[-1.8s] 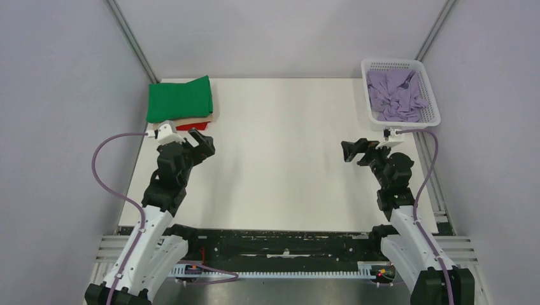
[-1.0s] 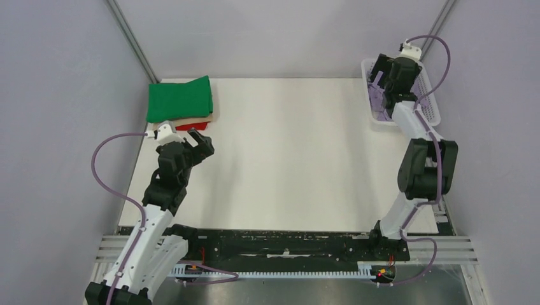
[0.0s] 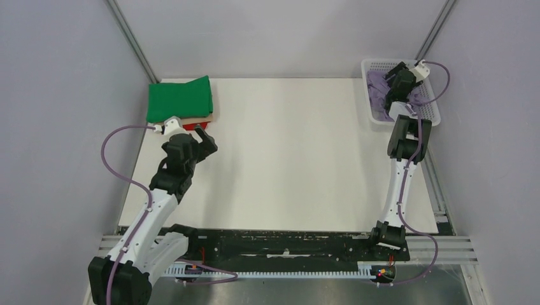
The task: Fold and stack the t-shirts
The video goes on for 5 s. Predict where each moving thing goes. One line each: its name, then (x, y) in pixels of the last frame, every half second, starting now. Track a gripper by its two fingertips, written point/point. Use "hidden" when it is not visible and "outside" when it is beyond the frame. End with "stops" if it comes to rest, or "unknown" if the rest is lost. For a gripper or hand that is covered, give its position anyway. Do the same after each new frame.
purple t-shirt: (397, 96) (395, 91) (389, 66) (337, 61) (276, 99) (262, 135) (266, 147) (266, 147) (267, 146) (269, 145) (271, 142)
robot's left gripper: (191, 149)/(211, 138) (185, 143)/(206, 131) (185, 146)/(206, 134) (186, 150)/(206, 138) (184, 154)/(204, 140) (190, 160)/(210, 146) (205, 175)/(223, 162) (213, 188)/(229, 176) (227, 175)/(227, 175) (228, 172)/(228, 172) (218, 140)/(218, 140)
robot's right gripper: (393, 71)/(405, 81) (398, 72)/(398, 72) (412, 6)/(413, 6) outside outside (314, 112)/(315, 112) (334, 127)/(358, 129) (320, 143)/(343, 142) (307, 146)/(325, 147) (312, 137)/(313, 137) (328, 114)/(328, 114)

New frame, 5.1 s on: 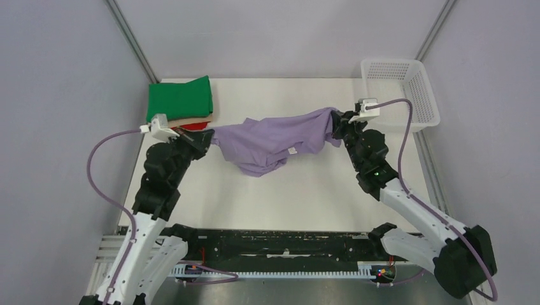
purple t-shirt: (272, 142) (256, 127) (270, 121) (272, 59) (272, 132) (273, 144) (276, 144) (277, 149) (284, 153) (291, 153) (294, 153)
robot's left gripper: (212, 130)/(212, 130) (173, 94)/(173, 94) (202, 56)/(202, 56) (177, 43)/(177, 43) (210, 163)/(211, 162) (208, 153)/(227, 139) (240, 153)/(259, 143) (266, 183)/(284, 180) (318, 191)/(335, 192) (289, 162)/(311, 162) (249, 140)/(268, 131)
robot's right gripper: (333, 110)/(334, 110) (361, 77)/(361, 77) (342, 43)/(343, 43) (371, 20)/(371, 20) (350, 137)/(351, 137) (348, 138)/(373, 137) (324, 157)/(347, 156) (313, 149)/(335, 149) (293, 124)/(313, 120) (315, 107)/(338, 103) (309, 162)/(330, 157)

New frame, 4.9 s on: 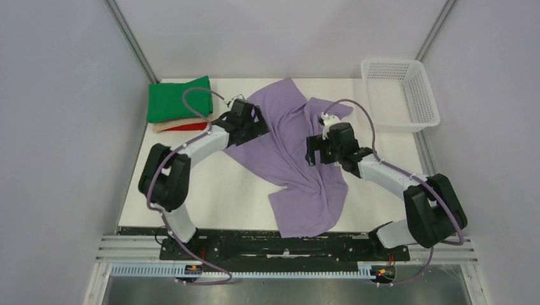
purple t-shirt: (294, 153) (293, 154) (288, 165) (287, 166) (285, 165) (285, 164) (285, 162) (284, 160) (283, 157) (284, 154) (285, 152)
robot's left gripper: (250, 139)/(269, 130) (251, 140)/(270, 132) (245, 193)/(267, 188) (238, 160)/(260, 152) (232, 153)/(251, 144) (227, 133)/(244, 122) (223, 133)/(241, 123) (228, 139)/(247, 130) (228, 127)/(246, 117) (229, 120)/(246, 111) (235, 122)/(253, 113)
robot's right gripper: (307, 156)/(328, 151) (308, 161)/(329, 159) (318, 155)/(341, 156) (328, 145)/(351, 145) (316, 116)/(338, 116) (316, 115)/(336, 116) (329, 121)/(350, 124) (324, 115)/(345, 118) (322, 112)/(342, 113) (319, 96)/(339, 97) (316, 103)/(337, 103)

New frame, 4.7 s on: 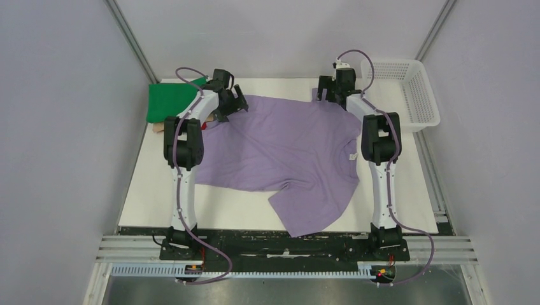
robot's left gripper: (230, 120)/(247, 111) (232, 131)/(251, 123) (228, 163)/(246, 153) (230, 167)/(248, 157) (216, 167)/(236, 156) (188, 195)/(204, 181) (192, 194)/(201, 184) (195, 191)/(201, 184) (201, 175)/(201, 175) (205, 174)/(205, 174) (205, 181)/(205, 181)
robot's right gripper: (318, 95)/(337, 96) (305, 122)/(328, 119) (317, 173)/(340, 171) (335, 159)/(358, 163) (338, 143)/(362, 145) (342, 140)/(366, 144) (341, 142)/(364, 146) (340, 144)/(364, 148) (323, 155)/(347, 152) (296, 212)/(312, 195) (303, 227)/(315, 214)

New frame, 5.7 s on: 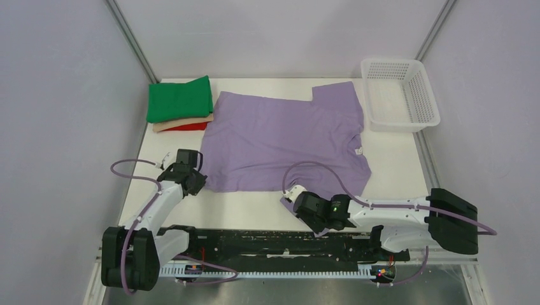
purple t-shirt: (289, 148) (290, 157) (289, 156) (287, 149) (287, 141) (287, 139) (286, 138) (286, 138) (287, 138) (289, 142) (291, 154)
robot's left gripper: (201, 184)/(201, 184) (196, 192)/(196, 192) (195, 192)/(195, 192) (195, 169)/(195, 169) (195, 152)/(195, 152) (201, 144)/(202, 144) (200, 145)/(203, 141) (194, 152)/(209, 135) (214, 161)/(228, 145) (209, 167)/(224, 151) (203, 192)/(220, 176)
robot's right gripper: (312, 225)/(312, 224) (322, 245)/(322, 245) (322, 223)/(322, 223) (333, 172)/(333, 172) (335, 146)/(335, 146) (335, 137)/(335, 137) (330, 122)/(330, 122) (327, 116)/(351, 107) (325, 160)/(348, 158) (337, 157)/(357, 163) (345, 179)/(366, 186)

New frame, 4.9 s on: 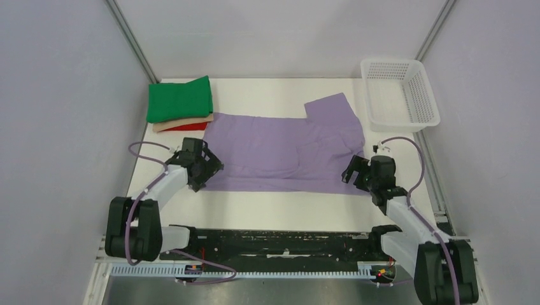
purple t-shirt: (290, 152) (291, 160) (291, 160) (291, 160) (290, 162) (290, 168) stops
robot's left gripper: (205, 184)/(221, 169) (200, 198)/(217, 182) (204, 194)/(220, 178) (210, 182)/(227, 167) (215, 184)/(232, 170) (215, 195)/(234, 182) (208, 161)/(228, 148) (207, 134)/(222, 125) (207, 133)/(221, 125) (210, 133)/(219, 128) (216, 132)/(216, 132)
robot's right gripper: (343, 174)/(365, 181) (345, 179)/(369, 183) (336, 163)/(358, 165) (314, 175)/(335, 172) (316, 181)/(338, 180) (320, 190)/(342, 188) (315, 168)/(338, 165) (316, 165)/(339, 161) (317, 164)/(340, 160) (317, 163)/(341, 159) (323, 161)/(347, 159)

